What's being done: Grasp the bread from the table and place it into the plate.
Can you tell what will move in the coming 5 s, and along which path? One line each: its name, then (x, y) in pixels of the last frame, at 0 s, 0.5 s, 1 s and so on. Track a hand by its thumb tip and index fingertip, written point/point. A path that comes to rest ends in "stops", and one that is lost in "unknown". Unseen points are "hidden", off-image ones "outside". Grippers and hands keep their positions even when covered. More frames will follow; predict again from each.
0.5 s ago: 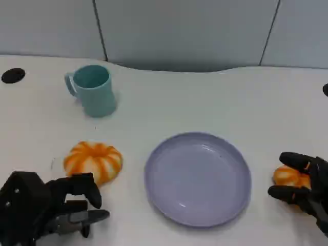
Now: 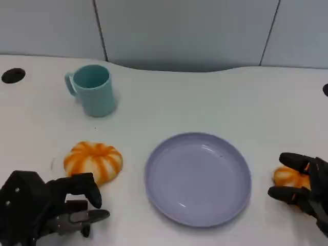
orange and white ring-shaped bread: (93, 163) (93, 163) (93, 163) (93, 163) (93, 163) (93, 163) (92, 160) (94, 160) (100, 152) (116, 128) (172, 130)
left robot hand: (108, 214)/(98, 206) (99, 204)/(105, 182) (91, 195)/(113, 159) (82, 186)/(120, 135) (87, 192)/(119, 142) (91, 194)/(117, 146) (91, 184)/(115, 143) (93, 177)/(111, 145) (100, 170)/(115, 136) (120, 150)/(129, 111) (168, 153)/(189, 117)
right robot hand: (270, 192)/(281, 157) (268, 191)/(279, 157) (266, 191)/(277, 157) (264, 190)/(275, 156) (264, 191)/(275, 157) (264, 192)/(276, 158) (265, 193)/(277, 159) (265, 193)/(276, 158) (265, 192)/(276, 158) (264, 190)/(275, 156) (262, 190)/(273, 155)

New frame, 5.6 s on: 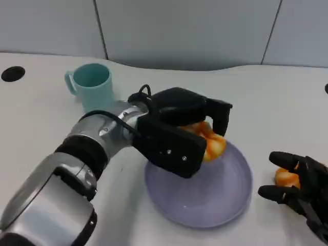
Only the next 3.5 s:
orange and white ring-shaped bread: (200, 141) (193, 160) (192, 177) (192, 187) stops
left robot hand: (190, 165)/(219, 135) (182, 179)/(214, 156) (182, 180)/(227, 147) (182, 172)/(233, 128) (169, 151)/(216, 96) (126, 142)/(152, 91) (106, 173)/(107, 148) (92, 207)/(89, 193)

